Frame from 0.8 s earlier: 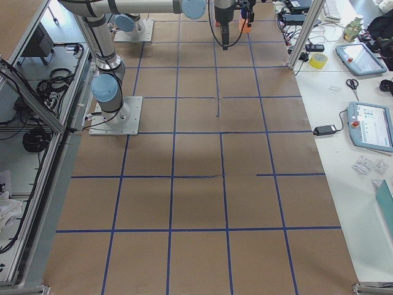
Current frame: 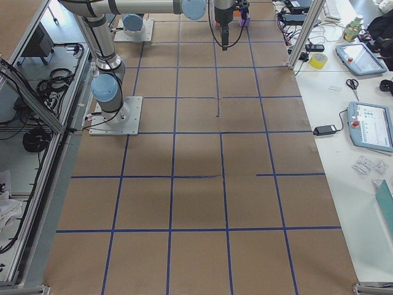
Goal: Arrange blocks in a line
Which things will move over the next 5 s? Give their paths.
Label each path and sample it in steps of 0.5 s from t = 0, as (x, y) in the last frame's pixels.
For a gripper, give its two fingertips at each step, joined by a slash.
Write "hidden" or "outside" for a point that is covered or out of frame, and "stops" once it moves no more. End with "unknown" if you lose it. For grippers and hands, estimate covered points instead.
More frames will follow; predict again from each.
robot's left gripper: (240, 8)/(241, 12) (236, 11)/(237, 15) (236, 13)/(237, 16) (236, 14)/(236, 18) (236, 16)/(237, 20) (235, 17)/(236, 21) (235, 18)/(235, 22) (235, 16)/(236, 21) (236, 10)/(237, 15) (235, 2)/(235, 8) outside

